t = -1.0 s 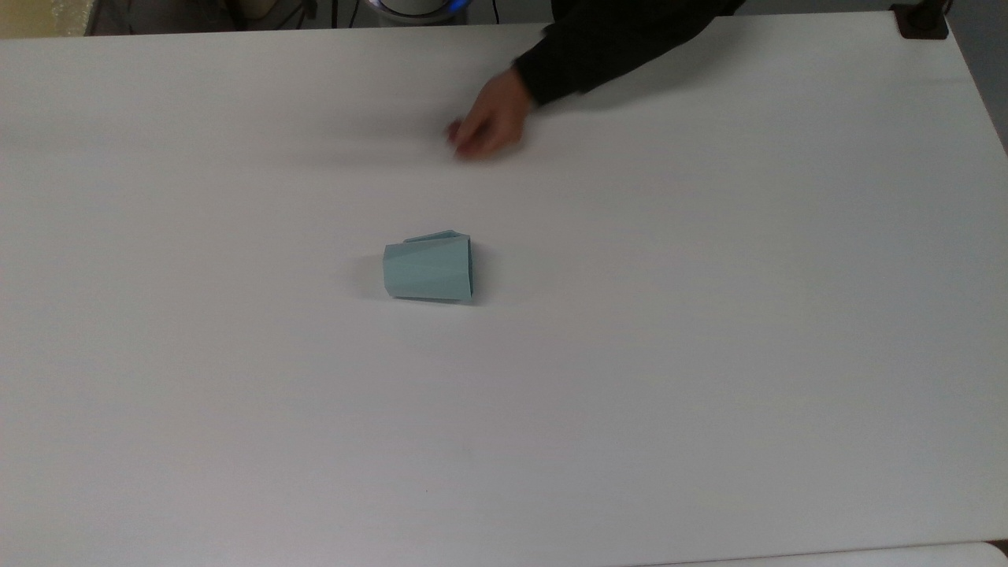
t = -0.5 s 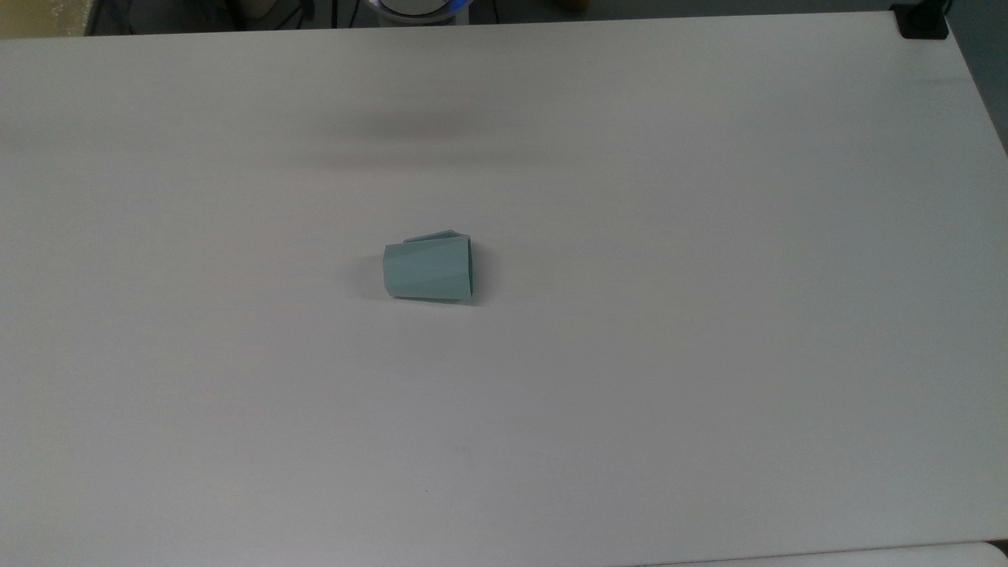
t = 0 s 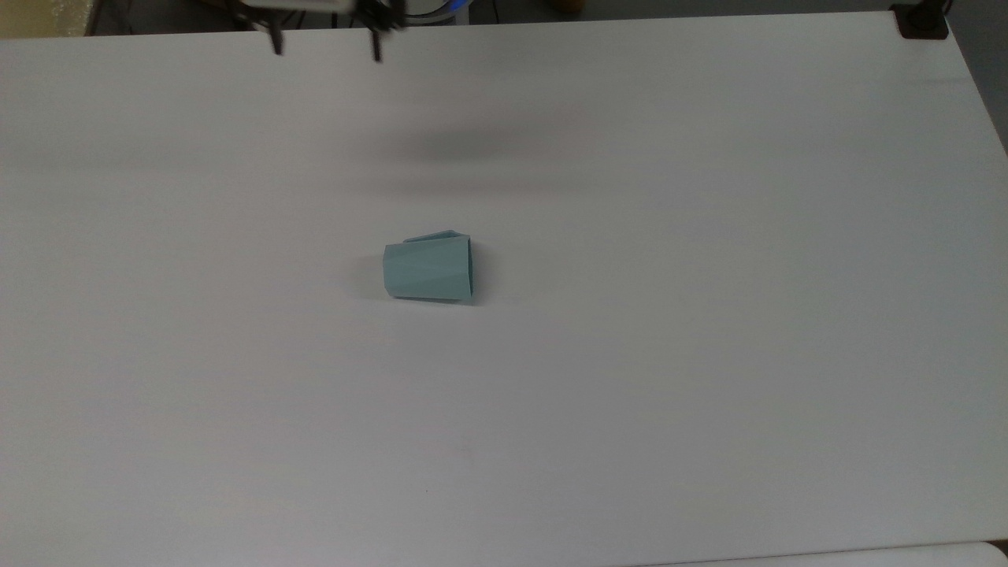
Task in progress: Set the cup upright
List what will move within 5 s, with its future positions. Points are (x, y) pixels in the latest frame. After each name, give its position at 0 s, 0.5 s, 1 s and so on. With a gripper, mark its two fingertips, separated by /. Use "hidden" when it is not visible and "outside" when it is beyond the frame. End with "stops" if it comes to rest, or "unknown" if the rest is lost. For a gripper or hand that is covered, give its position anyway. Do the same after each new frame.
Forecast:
teal faceted cup: (428, 268) (428, 268) (428, 268) (428, 268) (427, 268) (425, 268) (436, 254) (469, 218) (483, 196) (447, 200) (434, 208)
black robot gripper: (279, 54)/(378, 61) (416, 166)/(495, 197) (454, 218)/(513, 245) (435, 238)/(492, 266) (434, 258)/(463, 272) (435, 267)/(446, 273) (437, 252)/(447, 257) (447, 212)/(458, 216) (445, 200)/(455, 202) (406, 196)/(415, 196) (393, 204)/(403, 204)

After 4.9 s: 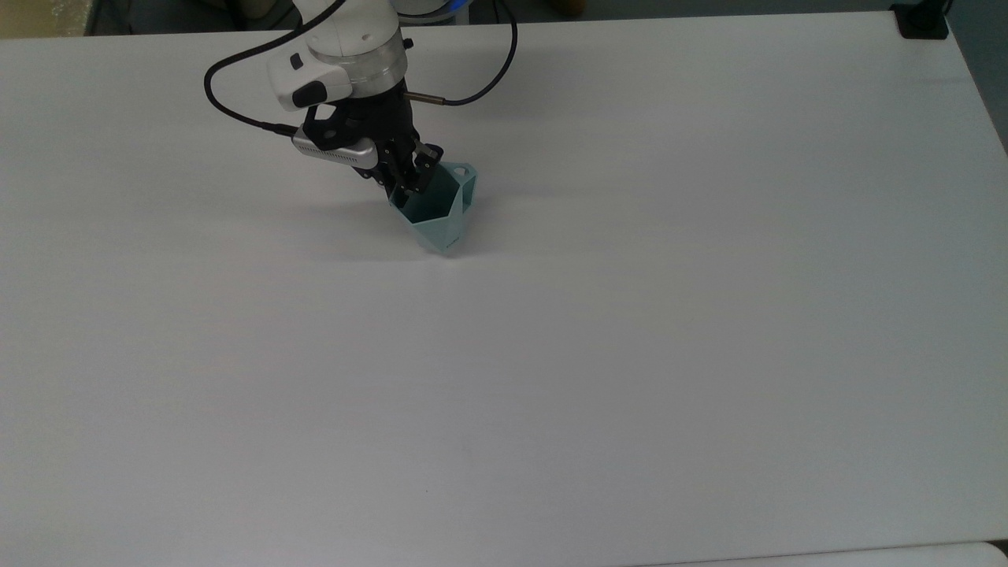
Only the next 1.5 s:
black robot gripper: (394, 202)/(403, 202) (389, 217)/(399, 217) (359, 207)/(417, 223) (337, 158)/(412, 171)

